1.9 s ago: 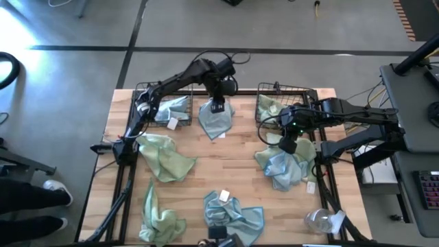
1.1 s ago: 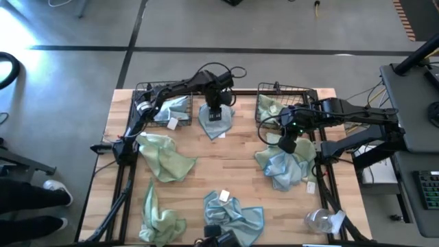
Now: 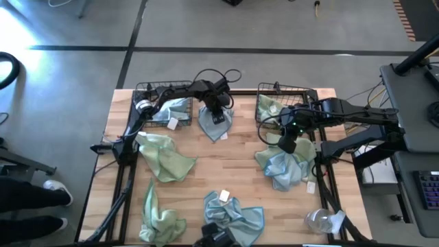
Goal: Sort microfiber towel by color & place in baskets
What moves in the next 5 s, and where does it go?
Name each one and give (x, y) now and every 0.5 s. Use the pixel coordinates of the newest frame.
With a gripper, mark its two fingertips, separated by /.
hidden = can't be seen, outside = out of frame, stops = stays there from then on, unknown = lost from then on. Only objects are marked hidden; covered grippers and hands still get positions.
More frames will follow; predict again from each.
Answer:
blue microfiber towel: (215, 121) (215, 123) (220, 110) (190, 102) (160, 93) (162, 105) (163, 110) stops
robot's left gripper: (219, 114)/(220, 116) (219, 117)/(219, 117) (216, 97)/(216, 97) (178, 82)/(178, 82) (150, 79)/(150, 79) (146, 90)/(146, 91) (157, 104)/(161, 108) (185, 107)/(187, 112) (174, 133)/(176, 137) (165, 153)/(167, 157) (161, 157)/(164, 161)

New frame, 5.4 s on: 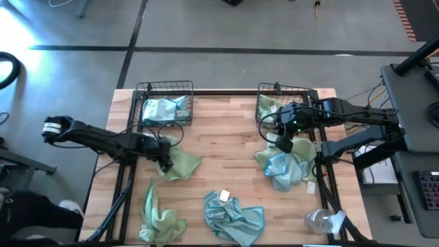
green microfiber towel: (173, 157) (178, 154) (195, 150) (230, 127) (262, 104) (275, 95) (282, 93) (275, 103) (271, 108) stops
robot's left gripper: (166, 158)/(169, 161) (171, 155)/(172, 156) (193, 148)/(193, 148) (221, 120)/(221, 120) (251, 90)/(251, 90) (265, 87)/(265, 87) (273, 76)/(273, 76) (279, 78)/(280, 82) (248, 100)/(248, 105) (228, 106)/(228, 110) (199, 112)/(200, 116)

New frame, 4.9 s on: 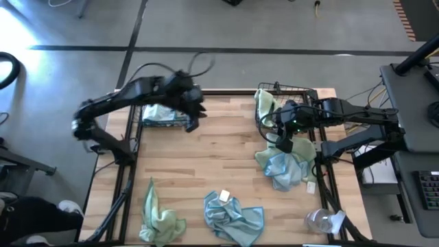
green microfiber towel: (160, 220) (160, 220) (160, 220) (160, 220) (160, 220) (160, 220) (161, 220) (161, 220) (161, 218) (165, 210) (165, 214)
robot's left gripper: (205, 111)/(206, 115) (184, 118)/(185, 122) (178, 133)/(179, 137) (173, 159)/(173, 162) (163, 184)/(161, 187) (157, 199)/(156, 203) (165, 207)/(165, 212) (162, 220)/(163, 225) (165, 214)/(166, 218) (176, 196)/(176, 196) (168, 213)/(168, 214)

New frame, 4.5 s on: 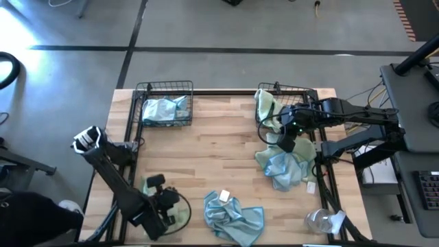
green microfiber towel: (165, 210) (165, 214) (164, 217) (165, 216) (171, 206) (201, 160) (229, 126) (253, 107) (266, 106) (274, 105) (277, 103)
robot's left gripper: (176, 196)/(176, 196) (168, 213)/(168, 214) (161, 215)/(163, 222) (160, 213)/(162, 218) (171, 208)/(171, 208) (198, 157)/(198, 157) (227, 115)/(227, 115) (250, 91)/(250, 91) (269, 93)/(269, 93) (280, 93)/(280, 93) (281, 74)/(281, 74)
robot's right gripper: (278, 133)/(279, 130) (278, 133)/(279, 130) (279, 135)/(280, 131) (284, 141)/(285, 138) (285, 144)/(286, 141) (267, 137)/(269, 134) (263, 130)/(264, 127) (260, 125)/(261, 121) (257, 123)/(258, 119) (255, 121)/(256, 118) (252, 121)/(253, 118)

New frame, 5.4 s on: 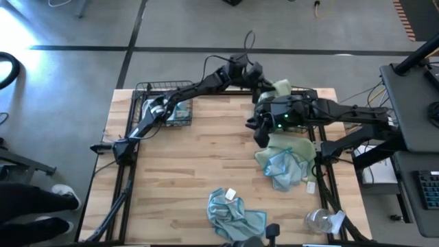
green microfiber towel: (279, 101) (281, 104) (282, 106) (282, 107) stops
robot's left gripper: (277, 88)/(277, 88) (275, 96)/(274, 99) (273, 93)/(273, 98) (256, 99)/(253, 104) (221, 122)/(215, 127) (210, 157)/(203, 163) (202, 166)/(201, 174) (191, 160)/(192, 169) (190, 155)/(193, 164) (181, 142)/(185, 150) (178, 140)/(182, 148)
robot's right gripper: (245, 125)/(247, 122) (241, 129)/(242, 126) (240, 129)/(241, 126) (240, 133)/(241, 130) (244, 140)/(245, 137) (250, 149)/(250, 146) (254, 164)/(254, 161) (254, 166)/(255, 162) (256, 159)/(257, 155) (273, 135)/(274, 132) (282, 156)/(282, 153)

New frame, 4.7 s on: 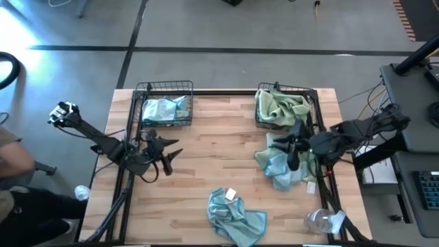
blue microfiber towel: (285, 170) (285, 170) (285, 170) (285, 170) (285, 170) (284, 170) (284, 170) (278, 165) (264, 151) (228, 120) (203, 105)
robot's right gripper: (272, 145)/(273, 141) (290, 161)/(291, 158) (294, 161)/(295, 158) (292, 173)/(293, 170) (290, 175)/(292, 172) (289, 176)/(290, 173) (288, 175)/(288, 175) (274, 173)/(274, 173) (253, 134)/(253, 134) (229, 97)/(229, 97) (199, 79)/(199, 79)

